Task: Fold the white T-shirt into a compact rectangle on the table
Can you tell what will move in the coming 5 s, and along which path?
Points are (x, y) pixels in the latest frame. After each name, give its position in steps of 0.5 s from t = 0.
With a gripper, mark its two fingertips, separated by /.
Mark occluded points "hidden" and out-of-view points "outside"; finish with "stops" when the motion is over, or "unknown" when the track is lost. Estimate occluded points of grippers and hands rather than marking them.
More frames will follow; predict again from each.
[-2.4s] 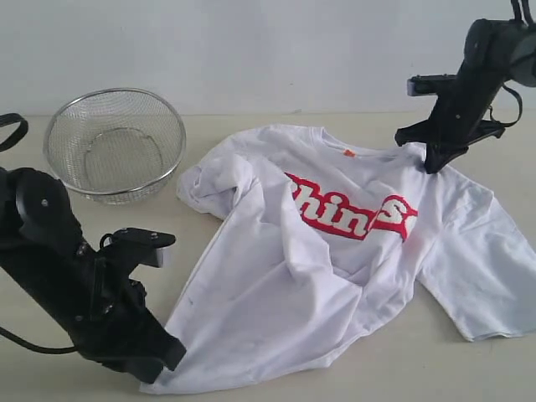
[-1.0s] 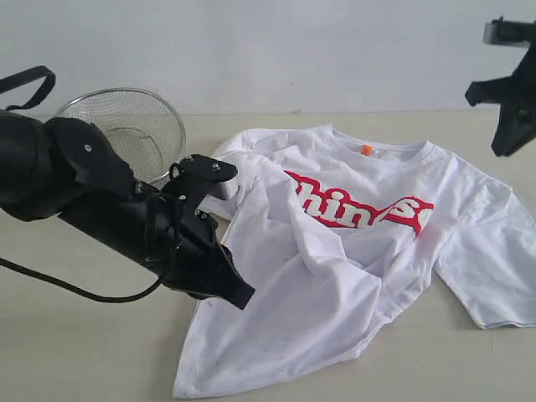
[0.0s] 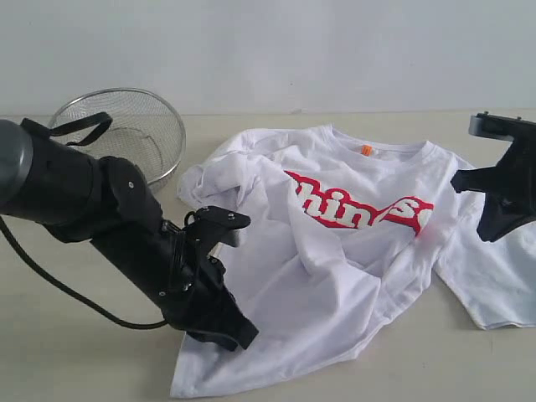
white T-shirt: (345, 251) (342, 248) (340, 248) (335, 237) (338, 229) (344, 229) (343, 229) (343, 229) (343, 229) (344, 236) (346, 248)
robot's left gripper: (235, 343)/(238, 345) (201, 336)/(203, 338) (191, 342)/(193, 344) (173, 357)/(176, 359) outside (340, 312)/(343, 314) (199, 108)/(202, 109) (185, 126)/(187, 127) (184, 122)/(186, 123) (184, 120)/(186, 122) (183, 117)/(185, 118)
robot's right gripper: (480, 236)/(480, 236) (466, 239)/(466, 239) (468, 257)/(468, 257) (479, 247)/(479, 247) (475, 213)/(475, 213) (473, 173)/(473, 173) (342, 159)/(342, 159) (296, 320)/(296, 320) (291, 341)/(291, 341) (285, 378)/(285, 378) outside

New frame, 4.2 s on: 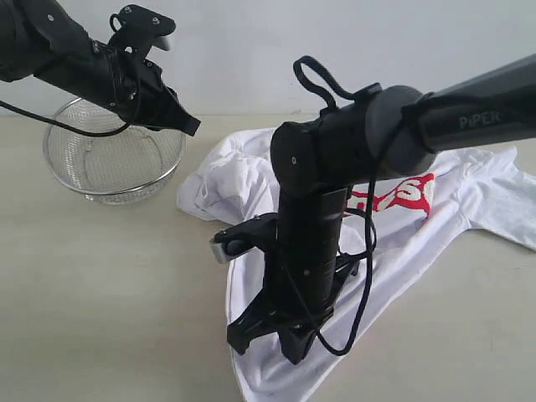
white T-shirt: (343, 229) (345, 241) (347, 253) (348, 265) (350, 266) (350, 266) (346, 269) (342, 272) (337, 276) (334, 278) (332, 279)
robot's left gripper: (184, 122)/(186, 123) (183, 118)/(185, 119) (183, 116)/(186, 118) (188, 132)/(190, 133) (189, 140)/(191, 141) (216, 195)/(218, 196) (198, 286)/(201, 288) (196, 316)/(199, 318) (162, 390)/(165, 391) outside (185, 354)/(188, 354)
robot's right gripper: (289, 359)/(289, 359) (290, 386)/(290, 386) outside outside (516, 400)/(516, 400) (387, 134)/(387, 134) (344, 163)/(344, 163) (338, 168)/(338, 168) (337, 167)/(337, 167) (327, 180)/(327, 180) (313, 178)/(313, 178)

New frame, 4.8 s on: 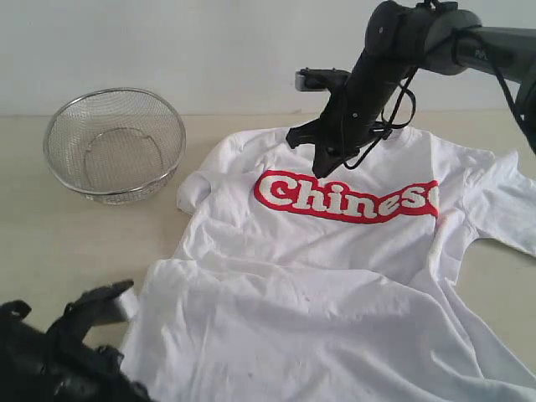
white T-shirt: (332, 279) (332, 279) (332, 279) (331, 279) (331, 279) (331, 279) (331, 279) (331, 279) (320, 276) (309, 274) (307, 273)
wire mesh basket: (115, 146) (115, 146) (115, 146) (115, 146) (115, 146) (115, 146) (115, 146) (115, 146) (101, 147) (86, 149) (79, 149)
robot's left gripper: outside (183, 370)/(186, 371) outside outside (195, 314)/(198, 315) (267, 138)/(269, 139) (276, 143)/(278, 143) (270, 158)/(273, 158) (239, 151)/(241, 151) (218, 147)/(220, 147) (224, 105)/(227, 105)
robot's right gripper: (316, 174)/(316, 174) (315, 185)/(315, 185) (325, 183)/(325, 183) (325, 192)/(325, 192) (327, 187)/(327, 187) (413, 149)/(413, 149) (428, 145)/(428, 145) (424, 168)/(424, 168) (411, 165)/(411, 165) (392, 165)/(392, 165) (416, 111)/(416, 111)

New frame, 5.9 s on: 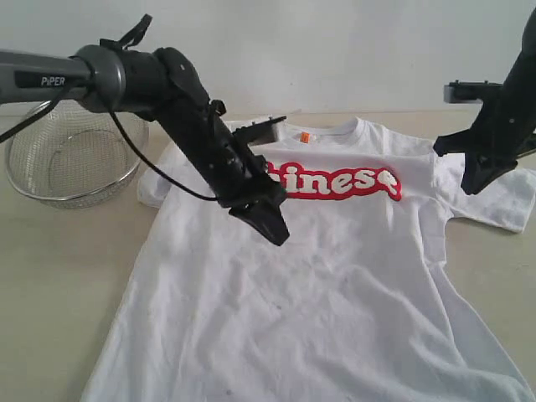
robot's left gripper: (285, 240)/(286, 240) (294, 324)/(296, 325) (327, 361)/(330, 362) (361, 398)/(363, 400) outside outside outside outside (296, 262)/(298, 263) (260, 243)/(262, 244) (258, 233)/(261, 234)
robot's right gripper: (465, 191)/(465, 191) (479, 190)/(479, 190) (505, 195)/(505, 195) (498, 201)/(498, 201) (528, 194)/(528, 194) (514, 165)/(514, 165) outside (484, 180)/(484, 180) outside outside (531, 165)/outside

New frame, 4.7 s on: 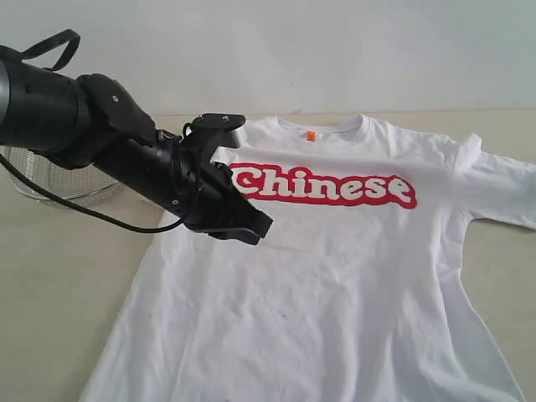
robot's left gripper: (259, 236)/(262, 237) (258, 233)/(261, 234) (259, 233)/(261, 234) (259, 233)/(261, 234) (259, 233)/(261, 234) (259, 233)/(261, 234) (260, 237)/(262, 238) (260, 238)/(263, 239) (254, 224)/(256, 225) (240, 200)/(242, 201) (228, 171)/(231, 172)
robot's right gripper: outside (519, 163)/outside (519, 174)/(519, 175) (531, 146)/(531, 146) (432, 148)/(433, 148) (371, 152)/(371, 152) (392, 151)/(393, 151) (397, 146)/(414, 145) (427, 170)/(427, 170) (451, 204)/(451, 204) (452, 271)/(452, 271)

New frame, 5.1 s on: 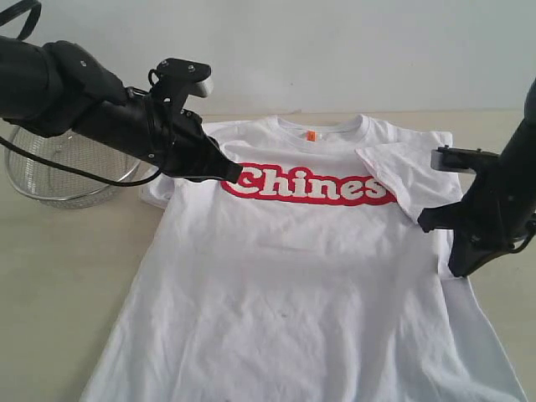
wire mesh basket: (76, 149) (76, 149) (76, 149) (76, 149) (76, 149) (76, 149) (75, 149) (72, 148) (69, 147) (65, 146) (59, 144)
robot's left gripper: (229, 172)/(231, 173) (229, 172)/(231, 173) (229, 172)/(231, 173) (219, 168)/(221, 168) (185, 159)/(187, 160) (164, 161)/(166, 161) (168, 199)/(171, 199) (129, 190)/(132, 190) (128, 189)/(131, 188) (135, 167)/(149, 165) (131, 182)/(168, 175)
robot's right gripper: (452, 271)/(452, 271) (457, 279)/(457, 279) (477, 281)/(477, 281) (471, 203)/(471, 203) (361, 207)/(361, 207) (319, 159)/(319, 159) (332, 171)/(333, 171) stops

